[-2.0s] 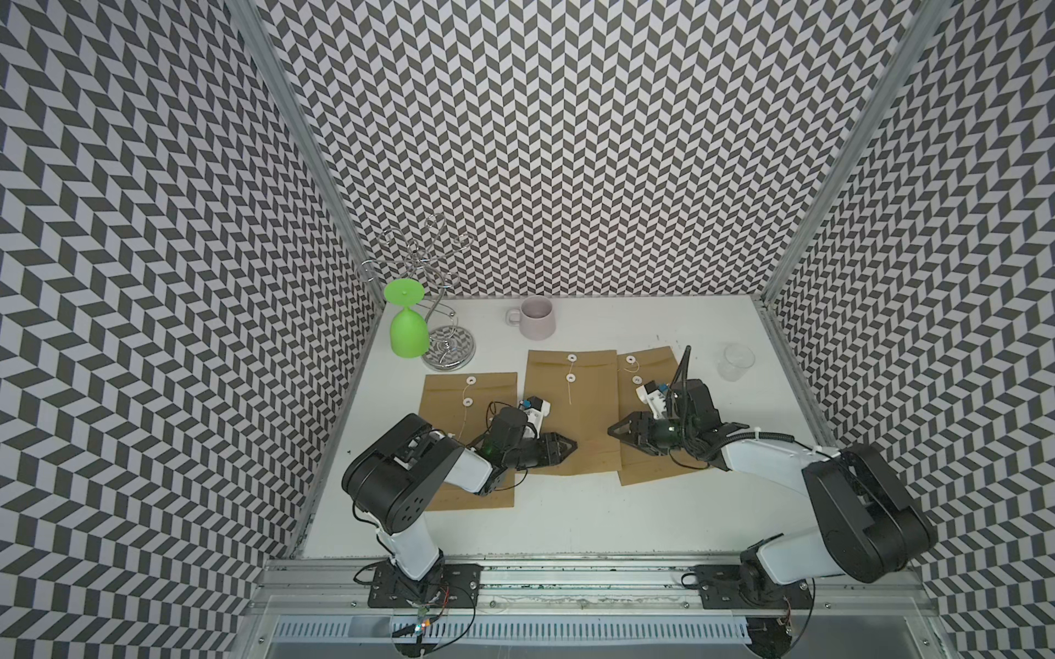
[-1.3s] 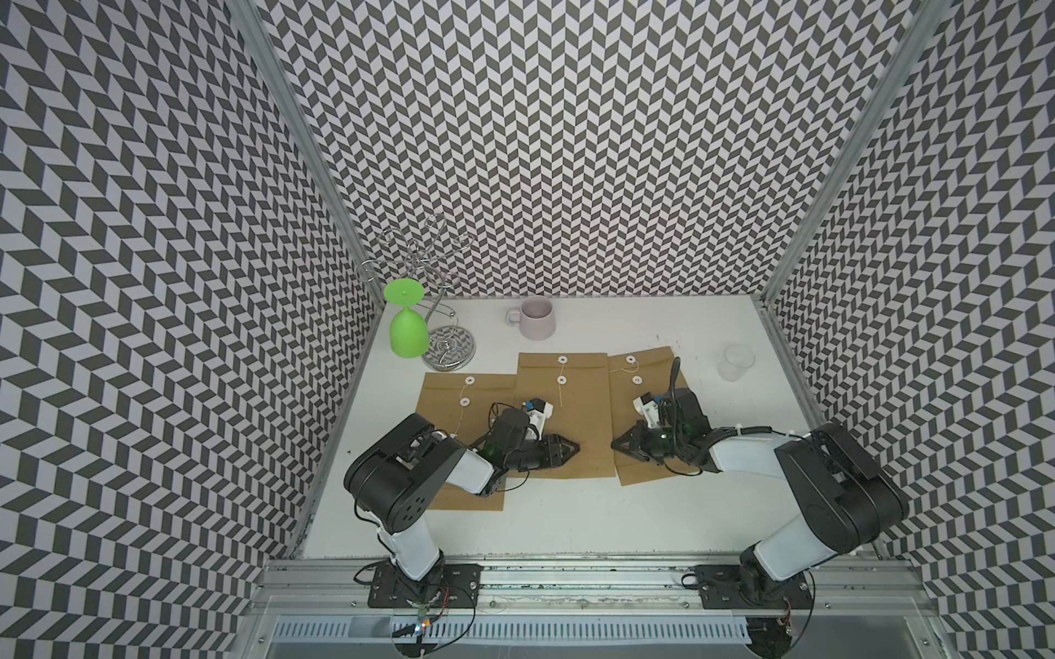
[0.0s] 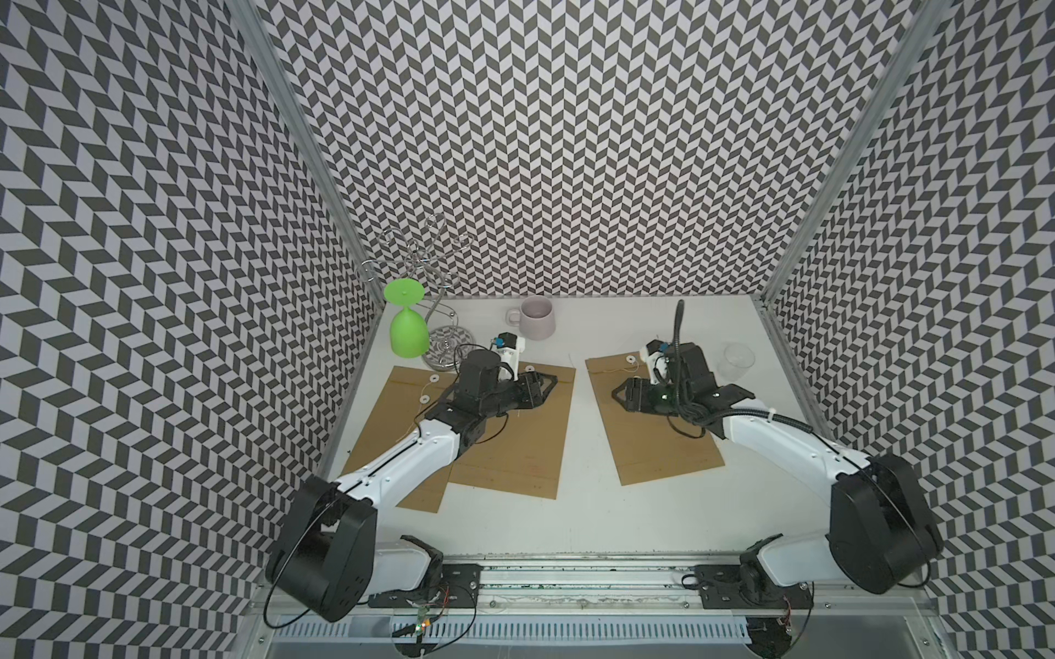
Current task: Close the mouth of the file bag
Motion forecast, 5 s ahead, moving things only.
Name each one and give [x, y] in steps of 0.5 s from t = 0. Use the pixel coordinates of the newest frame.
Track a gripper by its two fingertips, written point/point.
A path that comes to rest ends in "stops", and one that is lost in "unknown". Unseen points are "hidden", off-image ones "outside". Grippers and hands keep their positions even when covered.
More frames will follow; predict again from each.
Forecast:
brown string-tie file bag: [653, 414] [651, 414] [650, 414] [638, 412] [623, 410] [608, 409] [611, 410] [612, 410] [625, 377] [589, 328] [569, 304]
robot's left gripper: [544, 381]/[557, 380] [610, 410]/[626, 412] [612, 426]/[627, 428] [611, 422]/[624, 422] [617, 424]/[629, 424] [621, 425]/[631, 425] [622, 426]/[632, 425] [623, 426]/[633, 426] [627, 398]/[639, 397] [509, 276]/[525, 279] [472, 263]/[494, 273]
robot's right gripper: [613, 395]/[633, 398] [672, 393]/[711, 405] [673, 410]/[705, 424] [655, 403]/[674, 417] [644, 408]/[653, 424] [635, 400]/[644, 415] [634, 408]/[647, 425] [640, 434]/[648, 443] [647, 407]/[648, 407] [615, 355]/[616, 354] [632, 338]/[632, 337]

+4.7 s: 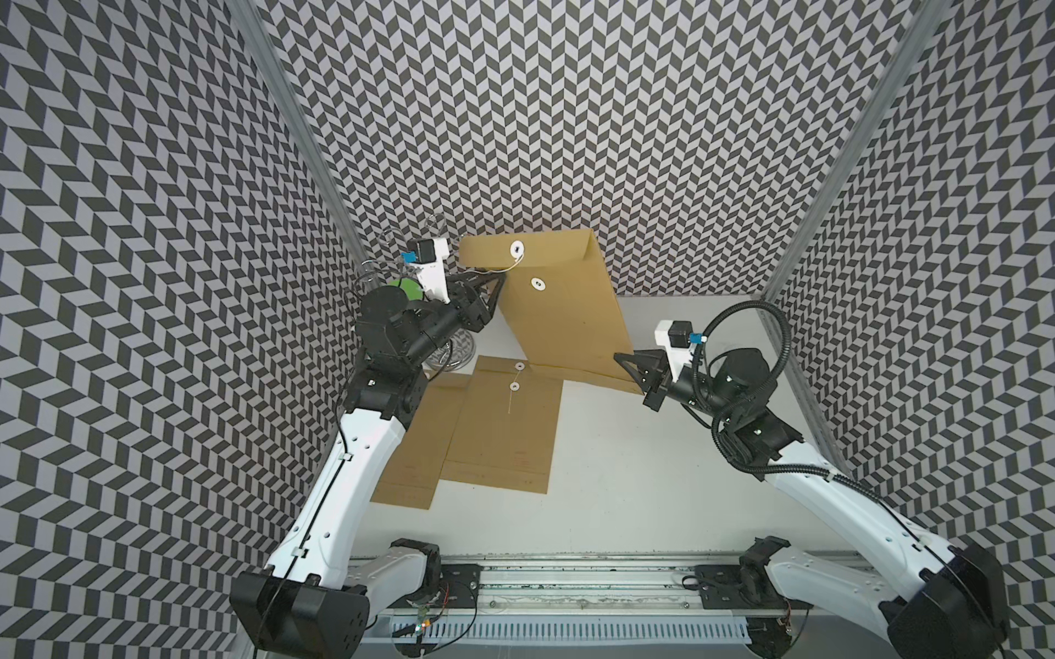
brown string-tie file bag: [564, 308] [573, 302] [583, 295] [588, 294] [587, 300] [586, 297] [567, 290] [543, 283] [555, 285] [558, 283] [562, 280]
robot's left gripper: [486, 271]/[504, 274] [477, 261]/[500, 275] [491, 256]/[511, 273] [533, 289]/[538, 309] [547, 296]/[548, 315] [546, 271]/[549, 283] [512, 253]/[513, 254] [517, 255]/[518, 255] [539, 263]/[539, 263] [549, 262]/[550, 262] [555, 264]/[556, 265]
robot's right gripper: [616, 354]/[616, 353] [643, 329]/[643, 328] [649, 341]/[649, 340] [647, 346]/[647, 345] [642, 346]/[641, 345] [640, 345]/[639, 344] [637, 318]/[640, 311] [589, 340]/[597, 336] [574, 335]/[582, 331] stops

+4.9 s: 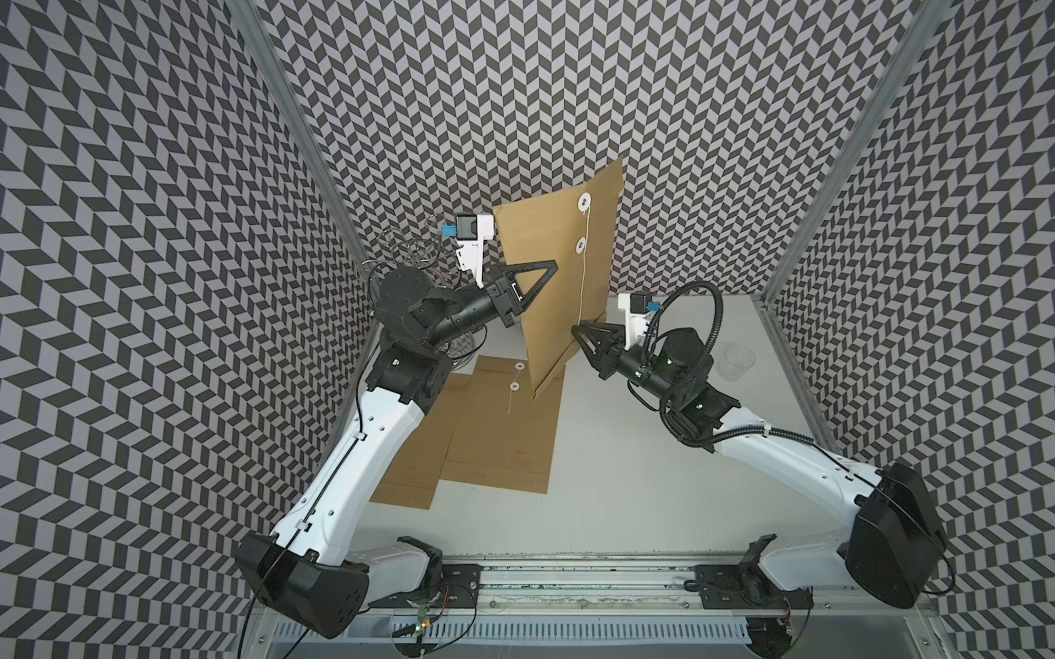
brown string-tie file bag: [562, 280] [562, 280] [557, 279] [540, 274] [558, 277] [575, 287] [578, 285] [585, 290] stops
robot's left gripper: [554, 264]/[555, 264] [556, 265]/[557, 265] [548, 261]/[549, 261] [529, 267]/[530, 268] [540, 273]/[542, 274] [553, 279]/[554, 280] [555, 278]/[556, 280] stops
robot's right gripper: [572, 328]/[579, 325] [574, 325]/[579, 323] [577, 325]/[578, 324] [578, 371]/[583, 365] [581, 353]/[597, 341] [589, 356]/[606, 343] [585, 366]/[602, 346] [587, 358]/[597, 344] [591, 354]/[597, 346] stops

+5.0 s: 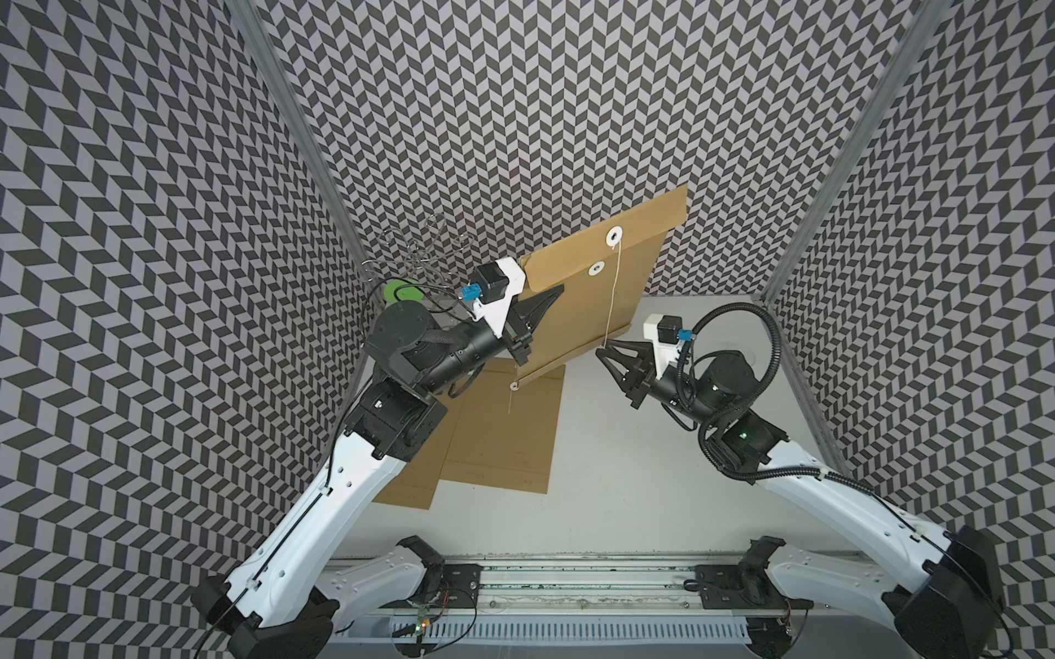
brown string-tie file bag: [585, 292] [584, 292] [568, 301] [570, 323] [582, 353] [588, 354] [580, 361] [574, 384] [578, 391] [574, 386] [570, 379]
robot's left gripper: [560, 284]/[562, 286] [561, 285]/[562, 286] [558, 271]/[560, 272] [553, 301]/[554, 301] [561, 323]/[562, 323] [564, 327]/[564, 327] [556, 323]/[556, 323] [553, 341]/[553, 340] [559, 349]/[559, 348] [549, 342]/[549, 341] [545, 336]/[545, 336]
robot's right gripper: [597, 350]/[603, 343] [596, 344]/[597, 343] [582, 357]/[582, 356] [535, 395]/[535, 393] [533, 408]/[533, 406] [550, 403]/[550, 401] [570, 371]/[571, 370] [575, 332]/[576, 331] [548, 318]/[549, 317] [561, 340]/[562, 340] [584, 344]/[585, 343]

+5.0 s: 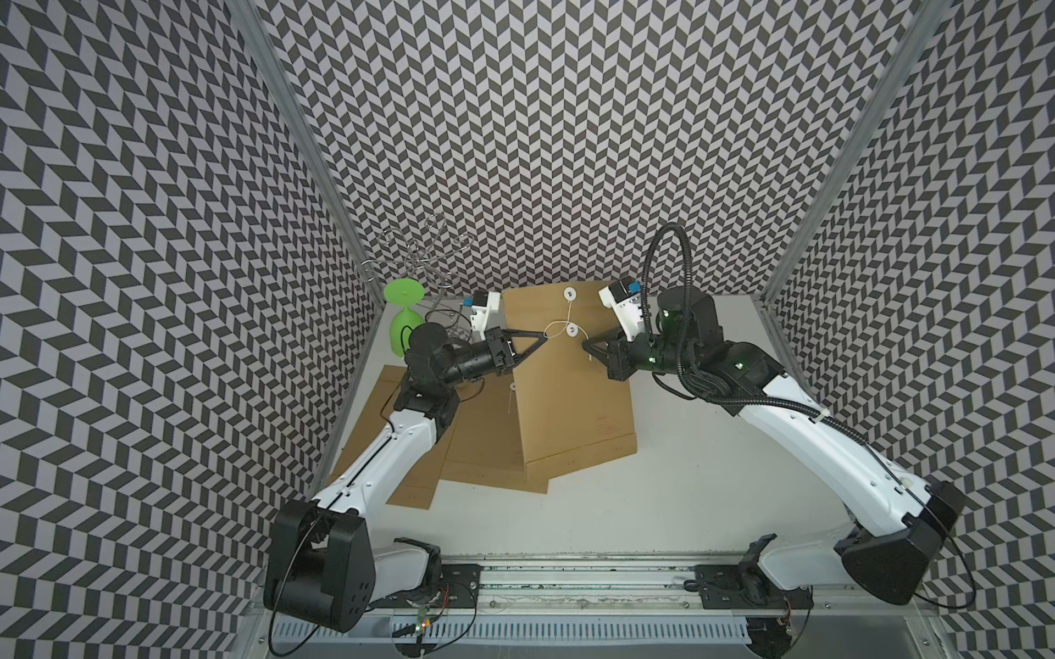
robot's right gripper: [584, 344]/[585, 343] [599, 343]/[600, 343] [611, 335]/[611, 335] [617, 332]/[618, 331] [623, 324]/[624, 324] [628, 312]/[629, 312] [636, 311]/[637, 311] [636, 305]/[637, 305] [631, 317]/[632, 317] [621, 318]/[622, 318] [605, 292]/[606, 292]

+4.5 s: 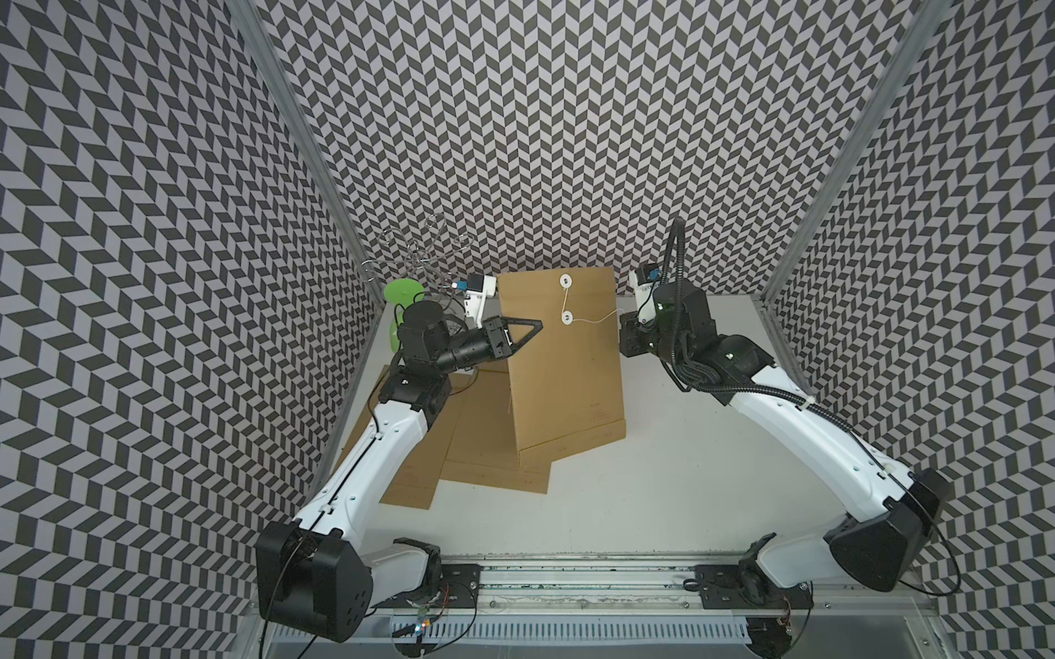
brown string-tie file bag: [564, 366] [564, 372] [564, 378] [564, 385] [566, 390] [567, 396] [567, 399] [569, 397] [567, 387] [560, 377] [554, 372]
robot's left gripper: [541, 325]/[541, 325] [542, 331]/[542, 330] [546, 341]/[546, 341] [545, 341]/[545, 340] [546, 347]/[546, 346] [544, 355]/[544, 354] [545, 356]/[545, 356] [547, 354]/[547, 353] [541, 343]/[542, 343] [536, 336]/[537, 336] [533, 334]/[533, 333]
robot's right gripper: [621, 318]/[622, 318] [605, 292]/[606, 292] [570, 279]/[572, 278] [557, 286]/[558, 285] [588, 278]/[589, 278] [585, 274]/[586, 274] [572, 277]/[574, 276] [540, 303]/[542, 302] [529, 335]/[530, 335] [533, 345]/[534, 344] [533, 360]/[534, 359]

